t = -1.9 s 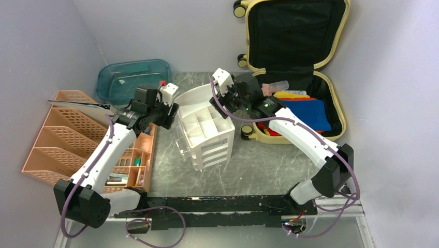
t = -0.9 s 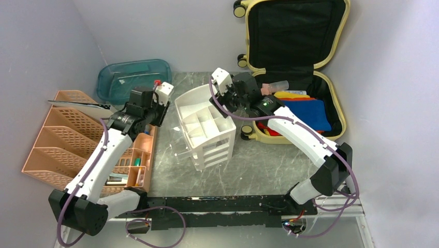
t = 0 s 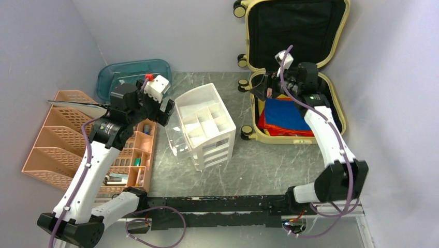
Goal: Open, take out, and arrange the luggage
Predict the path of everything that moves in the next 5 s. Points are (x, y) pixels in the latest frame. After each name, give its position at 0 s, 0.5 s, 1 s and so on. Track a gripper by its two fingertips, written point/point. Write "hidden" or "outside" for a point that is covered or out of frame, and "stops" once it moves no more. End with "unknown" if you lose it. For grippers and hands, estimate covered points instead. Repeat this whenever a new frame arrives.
clear and pink bottle: (276, 87) (276, 87) (276, 87) (276, 87) hidden hidden hidden hidden hidden hidden (210, 88)
robot's left gripper: (155, 97)/(174, 110) (166, 99)/(181, 114) (165, 111)/(180, 126) (161, 111)/(176, 125) (161, 111)/(176, 125) (160, 110)/(175, 125) (159, 111)/(174, 125) (158, 110)/(174, 124) (158, 110)/(173, 124) (158, 103)/(173, 117) (164, 94)/(178, 109)
robot's right gripper: (250, 90)/(262, 84) (247, 100)/(259, 98) (266, 81)/(283, 79) (269, 87)/(286, 84) (271, 88)/(287, 83) (275, 89)/(285, 73) (277, 91)/(281, 75) (276, 93)/(278, 79) (274, 88)/(276, 80) (274, 69)/(281, 61) (251, 56)/(257, 48)

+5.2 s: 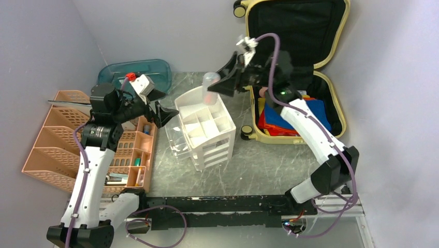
clear and pink bottle: (210, 88) (183, 112) hidden hidden hidden (177, 135) (178, 138) stops
robot's left gripper: (165, 94)/(178, 111) (134, 91)/(156, 98) (118, 92)/(142, 93) (118, 93)/(142, 93) (122, 92)/(146, 95) (131, 98)/(153, 105) (142, 102)/(162, 112) (145, 107)/(164, 116) (142, 106)/(161, 114) (125, 106)/(148, 108) (135, 104)/(156, 108)
robot's right gripper: (208, 86)/(209, 78) (171, 115)/(173, 106) (166, 126)/(170, 117) (165, 132)/(169, 123) (165, 137)/(173, 120) (168, 122)/(175, 104) (173, 129)/(174, 125) (172, 119)/(173, 118) (168, 117)/(168, 116) (165, 112)/(165, 111) (169, 115)/(170, 113)

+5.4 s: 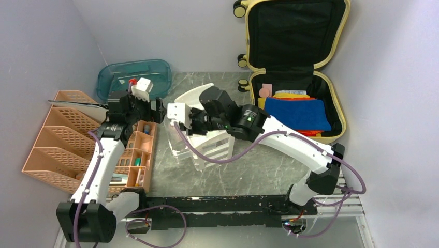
clear plastic drawer: (183, 138) (183, 138) (183, 138) (183, 138) (183, 138) (183, 138) (185, 137) (197, 133) (206, 130) stops
clear and pink bottle: (178, 139) hidden hidden hidden (181, 139) (181, 139) (182, 139) (189, 136) hidden hidden hidden
robot's left gripper: (148, 104)/(167, 110) (157, 106)/(173, 113) (161, 109)/(175, 119) (163, 110)/(177, 120) (163, 112)/(177, 124) (140, 108)/(158, 122) (151, 123)/(164, 138) (170, 121)/(181, 136) (175, 114)/(187, 127) stops
robot's right gripper: (181, 127)/(181, 125) (178, 142)/(178, 141) (170, 134)/(170, 134) (160, 136)/(160, 136) (190, 128)/(189, 121) (227, 84)/(241, 69) (237, 86)/(252, 78) (230, 101)/(240, 95) (227, 112)/(235, 106) (238, 109)/(240, 108) (234, 118)/(234, 118)

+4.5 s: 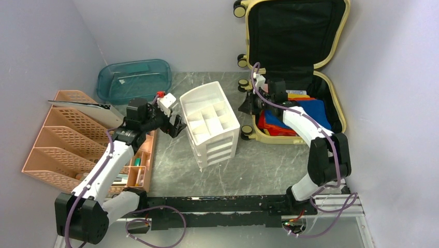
clear plastic drawer: (209, 138) (209, 138) (208, 138) (204, 139) (201, 140) stops
robot's left gripper: (173, 112)/(186, 125) (174, 112)/(187, 126) (175, 113)/(188, 126) (176, 115)/(188, 128) (177, 118)/(189, 130) (176, 120)/(188, 132) (161, 115)/(177, 126) (158, 107)/(175, 117) (156, 115)/(173, 123) (166, 112)/(182, 120) (160, 107)/(178, 113)
robot's right gripper: (239, 109)/(239, 109) (234, 119)/(234, 118) (226, 126)/(226, 126) (221, 134)/(221, 134) (217, 135)/(217, 135) (215, 135)/(215, 135) (223, 117)/(225, 116) (230, 109)/(234, 107) (229, 80)/(239, 72) (218, 101)/(226, 93) (220, 103)/(226, 97)

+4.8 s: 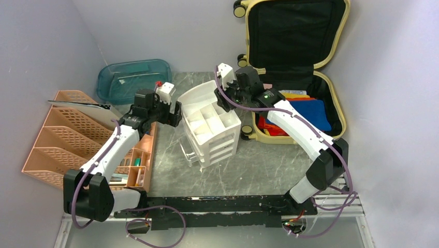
clear plastic drawer: (199, 140) (199, 139) (197, 139) (194, 140) (191, 140) (187, 139) stops
robot's left gripper: (165, 110)/(181, 117) (156, 113)/(174, 118) (159, 118)/(176, 122) (161, 121)/(172, 125) (156, 122)/(170, 127) (150, 105)/(169, 112) (146, 107)/(166, 118) (148, 113)/(167, 124) stops
robot's right gripper: (218, 103)/(225, 96) (221, 100)/(228, 94) (223, 99)/(229, 94) (224, 98)/(230, 94) (224, 98)/(231, 92) (226, 88)/(242, 72) (263, 66)/(284, 59) (257, 91)/(273, 87) (258, 91)/(274, 87) (260, 96)/(273, 94) (257, 96)/(271, 95)

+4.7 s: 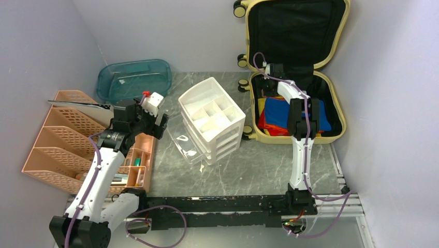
round pink compact: (264, 92) hidden hidden hidden hidden hidden hidden hidden (188, 132) stops
robot's left gripper: (148, 115)/(166, 126) (148, 115)/(166, 126) (147, 116)/(165, 126) (147, 116)/(165, 126) (143, 117)/(161, 126) (135, 115)/(155, 121) (134, 115)/(153, 121) (133, 115)/(153, 121) (135, 116)/(154, 122) stops
robot's right gripper: (258, 97)/(272, 95) (259, 95)/(270, 94) (264, 82)/(275, 80) (259, 62)/(270, 59) (187, 82)/(194, 69) (176, 129)/(179, 116) (179, 137)/(182, 122) (179, 140)/(181, 125) (177, 100)/(188, 78) (256, 72)/(276, 64) (265, 90)/(281, 88)

